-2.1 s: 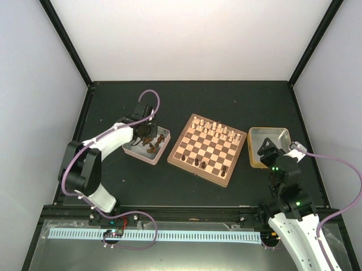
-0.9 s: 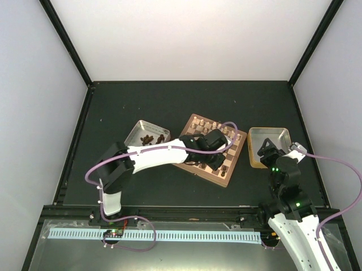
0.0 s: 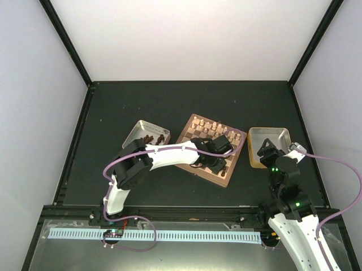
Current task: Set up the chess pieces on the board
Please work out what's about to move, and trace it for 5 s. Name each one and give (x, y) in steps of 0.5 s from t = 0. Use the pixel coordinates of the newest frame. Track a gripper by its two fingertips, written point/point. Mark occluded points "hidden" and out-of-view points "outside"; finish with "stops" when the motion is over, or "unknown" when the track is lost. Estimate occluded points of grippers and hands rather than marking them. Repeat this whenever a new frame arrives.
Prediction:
left gripper: (218, 164)/(218, 168) (218, 163)/(218, 168) (213, 159)/(213, 163) (184, 141)/(187, 145) (159, 136)/(163, 139) (159, 136)/(163, 138) (160, 136)/(163, 138) (160, 136)/(163, 138) (158, 130)/(161, 132) (162, 134)/(165, 136) (173, 142)/(175, 144)

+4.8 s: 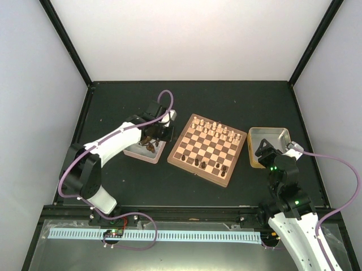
left gripper: (167, 137)/(170, 139) (179, 147)/(181, 150) (177, 150)/(180, 153) (176, 152)/(179, 154) (176, 152)/(179, 155) (176, 151)/(179, 154) (163, 139)/(166, 142) (152, 142)/(156, 145) (150, 144)/(154, 146) (151, 142)/(154, 145) (155, 141)/(158, 143)

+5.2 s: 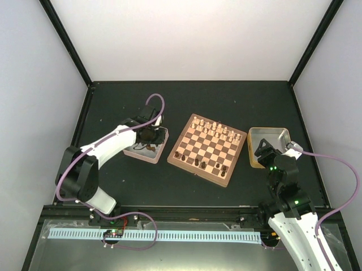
left gripper: (158, 140)/(161, 142) (180, 144)/(182, 147) (180, 147)/(182, 150) (179, 147)/(182, 150) (177, 145)/(181, 149) (166, 139)/(170, 142) (151, 142)/(155, 145) (148, 142)/(151, 145) (149, 141)/(151, 144) (152, 138)/(155, 140) (171, 141)/(174, 144)

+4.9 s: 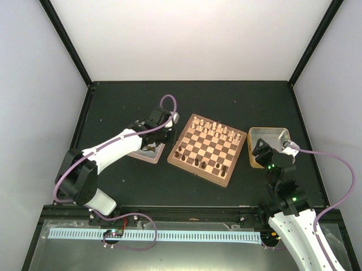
left gripper: (170, 140)/(173, 143) (179, 146)/(181, 149) (187, 151)/(188, 153) (187, 149)/(189, 153) (187, 148)/(189, 152) (157, 140)/(160, 143) (147, 142)/(151, 145) (147, 138)/(151, 141) (146, 138)/(150, 140) (147, 137)/(150, 139) (148, 136)/(150, 138)
right gripper: (252, 153)/(260, 138) (252, 153)/(260, 138) (252, 153)/(260, 138) (252, 153)/(260, 138) (252, 153)/(260, 138) (252, 153)/(260, 139) (247, 154)/(253, 140) (245, 152)/(251, 139) (245, 152)/(251, 139) (244, 152)/(250, 139) (243, 151)/(248, 138)

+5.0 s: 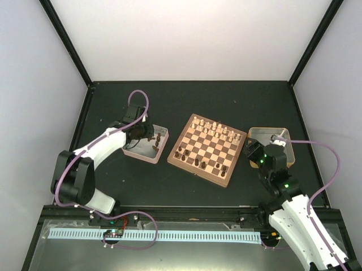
tall brown chess piece: (151, 138) (150, 138) (149, 133) (147, 132) (147, 135) (147, 135) (145, 133) (141, 133) (138, 133) (143, 130) (143, 130)
left gripper: (148, 135)/(150, 138) (150, 132)/(150, 135) (149, 126)/(148, 130) (147, 125)/(146, 129) (147, 128)/(146, 131) (148, 127)/(146, 130) (144, 125)/(143, 128) (141, 125)/(140, 129) (139, 125)/(137, 129) (141, 124)/(140, 128) (141, 124)/(141, 128)
right gripper: (243, 151)/(248, 138) (228, 148)/(228, 136) (191, 143)/(185, 133) (157, 141)/(154, 133) (142, 144)/(149, 132) (143, 138)/(148, 132) (142, 135)/(147, 130) (144, 137)/(151, 131) (145, 138)/(154, 131) (143, 138)/(152, 131) (142, 133)/(146, 130)

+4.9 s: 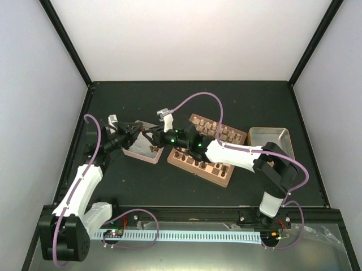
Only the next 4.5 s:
tall brown chess piece: (143, 130) (143, 130) (145, 132) (152, 158) (150, 161) stops
left gripper: (141, 124)/(141, 128) (141, 124)/(141, 128) (144, 126)/(143, 130) (149, 126)/(146, 134) (151, 133)/(150, 137) (160, 142)/(160, 144) (163, 144)/(163, 146) (166, 135)/(165, 137) (168, 129)/(167, 131) (169, 128)/(168, 130)
right gripper: (142, 133)/(146, 129) (143, 134)/(145, 131) (143, 134)/(146, 131) (146, 136)/(148, 133) (151, 140)/(153, 137) (157, 147)/(160, 143) (160, 148)/(163, 145) (165, 140)/(167, 137) (168, 133)/(169, 130) (169, 131)/(169, 128)

